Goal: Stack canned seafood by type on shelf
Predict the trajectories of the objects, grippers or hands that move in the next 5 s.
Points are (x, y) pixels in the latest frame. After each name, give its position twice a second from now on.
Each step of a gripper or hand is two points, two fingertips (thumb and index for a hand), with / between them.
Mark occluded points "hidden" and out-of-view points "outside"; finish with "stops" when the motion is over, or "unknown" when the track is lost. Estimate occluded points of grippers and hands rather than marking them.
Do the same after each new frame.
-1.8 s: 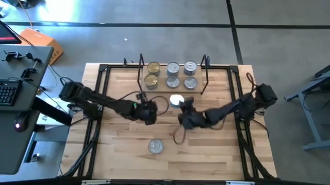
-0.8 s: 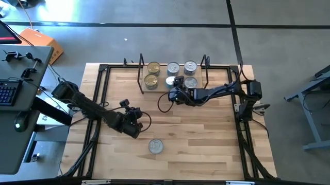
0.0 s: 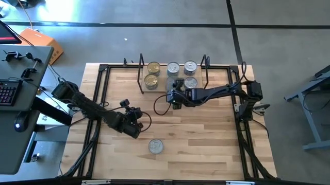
silver can with blue label: (173, 84) (171, 107) (171, 108) (169, 110) (166, 117) (166, 116) (168, 113) (172, 112) (173, 112) (174, 105) (173, 90)
robot's left gripper: (140, 108)/(140, 108) (141, 108)/(141, 108) (160, 113)/(160, 113) (162, 109)/(162, 109) (158, 117)/(158, 118) (165, 121)/(163, 124) (167, 120)/(167, 120) (171, 117)/(171, 117) (173, 117)/(173, 117) (162, 108)/(162, 109) (154, 112)/(154, 113)
robot's right gripper: (172, 93)/(173, 85) (171, 104)/(171, 95) (180, 119)/(182, 111) (175, 120)/(176, 111) (175, 130)/(176, 121) (174, 130)/(174, 121) (175, 128)/(173, 119) (175, 122)/(173, 114) (173, 118)/(173, 113) (174, 116)/(174, 112) (170, 92)/(171, 89)

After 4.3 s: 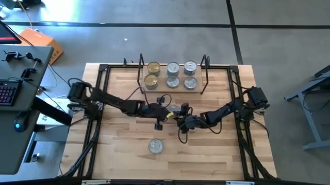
silver can with blue label: (174, 112) (174, 96) (173, 81) stops
silver pull-tab can: (156, 146) (156, 146) (156, 146) (156, 146) (156, 146) (156, 146) (156, 146) (156, 146) (159, 146) (159, 142) (159, 138)
robot's left gripper: (172, 114)/(172, 114) (153, 110)/(153, 111) (155, 114)/(155, 115) (155, 114)/(155, 116) (155, 114)/(155, 116) (155, 115)/(155, 116) (155, 115)/(155, 116) (152, 137)/(152, 138) (155, 137)/(155, 137) (153, 142)/(153, 142) (162, 133)/(162, 133)
robot's right gripper: (174, 117)/(174, 114) (169, 104)/(170, 101) (172, 85)/(172, 81) (173, 84)/(173, 80) (172, 86)/(173, 79) (171, 88)/(172, 81) (170, 88)/(172, 81) (167, 133)/(165, 125) (169, 133)/(167, 125) (168, 134)/(167, 126) (170, 135)/(170, 127)

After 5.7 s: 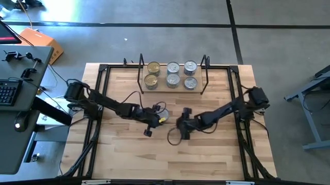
silver pull-tab can: (162, 115) (162, 114) (166, 115) (171, 113) (176, 110) (180, 106) (190, 83) stops
robot's left gripper: (163, 123)/(163, 124) (165, 118)/(164, 124) (166, 120)/(166, 121) (171, 121)/(171, 121) (172, 121)/(172, 121) (164, 115)/(164, 116) (161, 117)/(161, 118) (161, 117)/(161, 118) (161, 117)/(161, 118) (163, 123)/(163, 123) (166, 121)/(166, 121)
robot's right gripper: (177, 128)/(178, 120) (201, 118)/(205, 111) (190, 126)/(193, 118) (181, 125)/(180, 116) (174, 123)/(173, 117) (180, 111)/(181, 107) (190, 84)/(191, 81) (190, 86)/(192, 81) (187, 90)/(190, 81) (193, 121)/(193, 111) (209, 115)/(207, 108)

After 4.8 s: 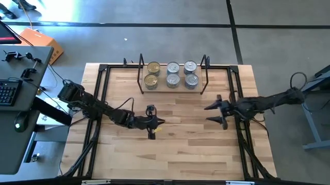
robot's left gripper: (165, 121)/(165, 122) (166, 115)/(166, 115) (150, 102)/(150, 102) (132, 102)/(132, 102) (130, 105)/(130, 106) stops
robot's right gripper: (205, 118)/(204, 110) (210, 119)/(208, 113) (209, 116)/(207, 111) (208, 116)/(207, 111) (208, 116)/(207, 111) (208, 115)/(207, 110) (206, 109)/(206, 104) stops

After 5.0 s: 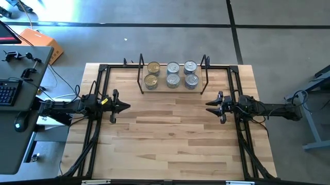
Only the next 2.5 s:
human hand: outside outside outside outside (1, 126)/(8, 120) (5, 126)/(15, 116)

